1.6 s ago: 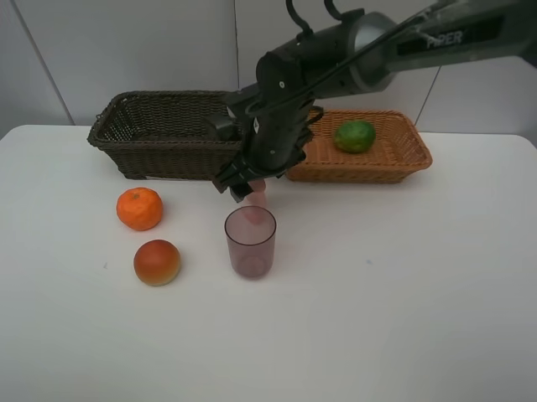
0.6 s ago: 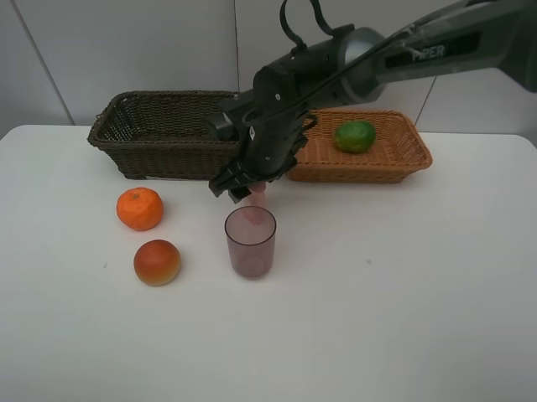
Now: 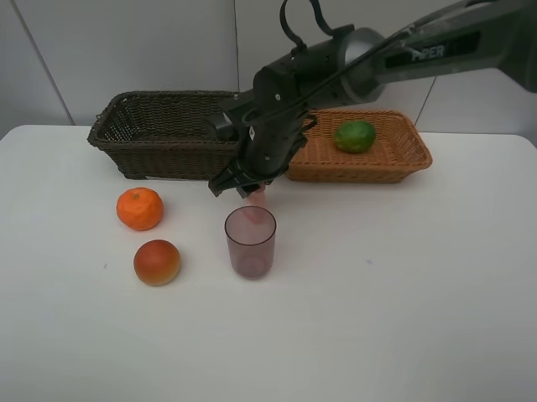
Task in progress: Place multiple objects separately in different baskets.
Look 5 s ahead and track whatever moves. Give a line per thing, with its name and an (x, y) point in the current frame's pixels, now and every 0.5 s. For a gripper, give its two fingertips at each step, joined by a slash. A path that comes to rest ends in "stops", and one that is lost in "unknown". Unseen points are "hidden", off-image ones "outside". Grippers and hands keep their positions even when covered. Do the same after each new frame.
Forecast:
small pink bottle: (255, 200) (253, 198) (251, 192) (247, 166) (227, 113) (192, 72) (180, 92) (190, 119) (197, 135) (200, 141) (200, 141)
right gripper: (244, 197)/(261, 188) (242, 193)/(260, 185) (241, 186)/(258, 178) (237, 158)/(256, 151) (217, 103)/(236, 98) (183, 66)/(199, 62) (171, 93)/(184, 86) (177, 113)/(184, 101) (176, 114)/(172, 92) (184, 101)/(175, 77) (197, 82)/(186, 60)

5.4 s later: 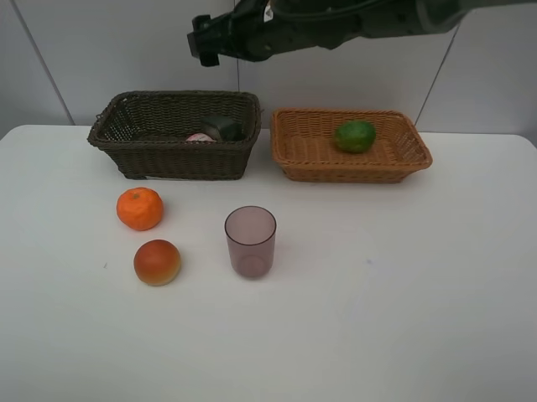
right gripper: (207, 65)/(196, 45) (306, 77)/(283, 62) (417, 99)/(380, 87) (516, 147)/(480, 134) outside outside outside outside outside outside outside

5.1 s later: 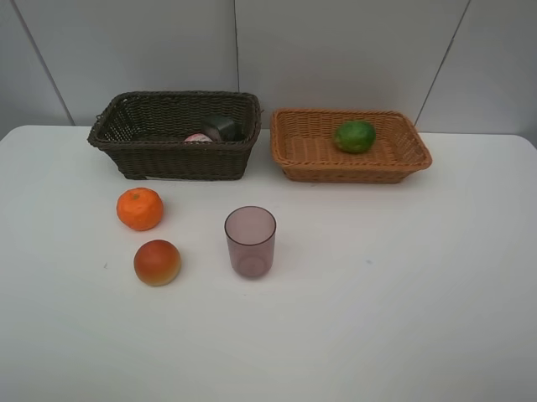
left gripper: outside outside outside outside outside outside (109, 195)/(102, 181) (131, 206)/(123, 187) (143, 211)/(135, 189) (146, 207)/(137, 186) (148, 210)/(138, 188)

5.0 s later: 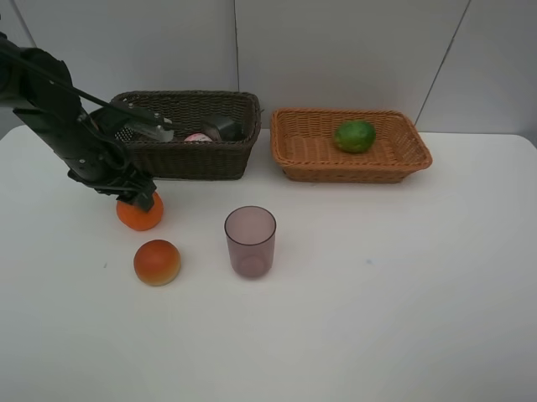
orange: (139, 209) (139, 209) (139, 209) (140, 207) (141, 205) (142, 203) (142, 203) (140, 205) (137, 206) (151, 187) (207, 130)
left gripper: (149, 210)/(138, 188) (151, 217)/(138, 194) (154, 219)/(138, 195) (156, 219)/(138, 195) (158, 217)/(138, 194) (159, 216)/(138, 193) (159, 216)/(138, 193) (157, 218)/(137, 195) (154, 219)/(134, 197) (167, 201)/(145, 178) (222, 144)/(198, 123)

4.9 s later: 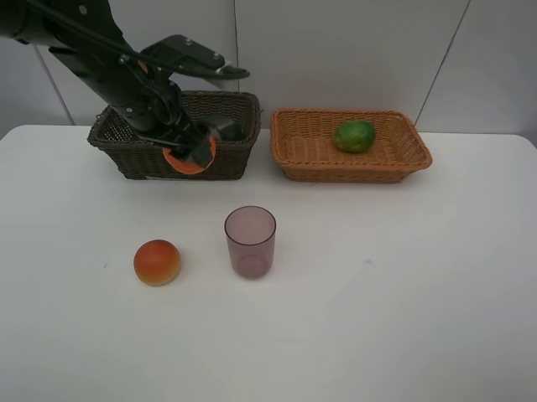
orange: (190, 151) (259, 91) (312, 88) (323, 102) (326, 106) hidden (346, 148) (360, 151) stops
left gripper: (205, 166)/(180, 143) (274, 104)/(251, 86) (327, 98)/(306, 83) (337, 113)/(317, 98) (339, 121)/(321, 104) (342, 119)/(321, 109) (341, 118)/(320, 109) (334, 118)/(308, 106) (324, 122)/(285, 100) (294, 91)/(248, 68) (273, 69)/(219, 48)

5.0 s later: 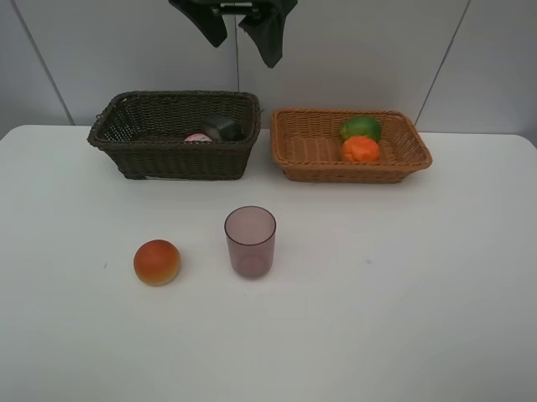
left gripper: (271, 67)/(216, 46) (233, 113)/(175, 92) (234, 167)/(180, 140) (245, 202)/(196, 170) (250, 215)/(204, 181) (247, 218)/(203, 184) (247, 220)/(203, 185) (247, 225)/(204, 191) (248, 232)/(206, 198) (250, 240)/(208, 207) (251, 245)/(210, 213)

